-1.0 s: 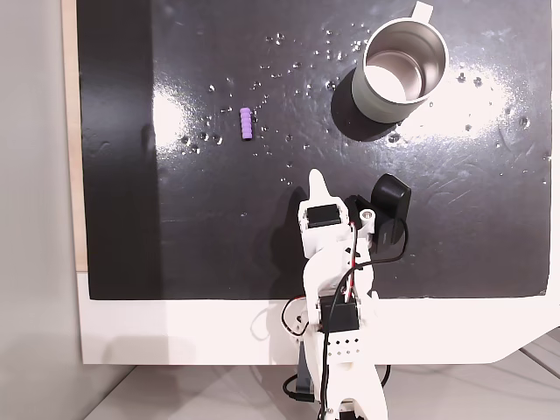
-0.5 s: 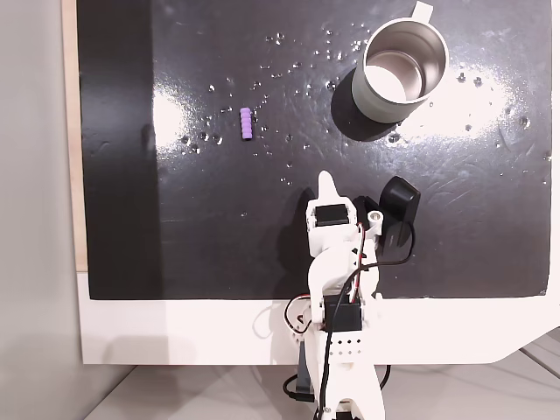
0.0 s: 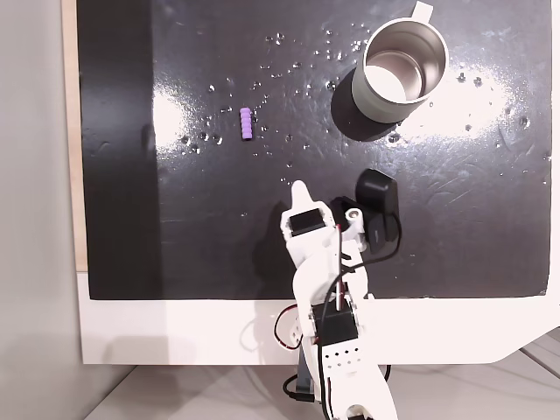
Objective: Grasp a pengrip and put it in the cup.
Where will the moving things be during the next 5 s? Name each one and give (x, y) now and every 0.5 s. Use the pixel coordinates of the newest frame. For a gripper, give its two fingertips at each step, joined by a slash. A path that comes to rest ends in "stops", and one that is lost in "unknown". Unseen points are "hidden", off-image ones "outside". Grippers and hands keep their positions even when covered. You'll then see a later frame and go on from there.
gripper: (302, 188)/(302, 187) (258, 211)/(258, 210) (260, 197)/(253, 194) (271, 172)/(251, 165) (266, 145)/(242, 139) (263, 129)/(238, 124) (263, 130)/(257, 129) (277, 130)/(277, 130) (294, 169)/(293, 168) (386, 136)/(385, 135) (440, 69)/(439, 68)

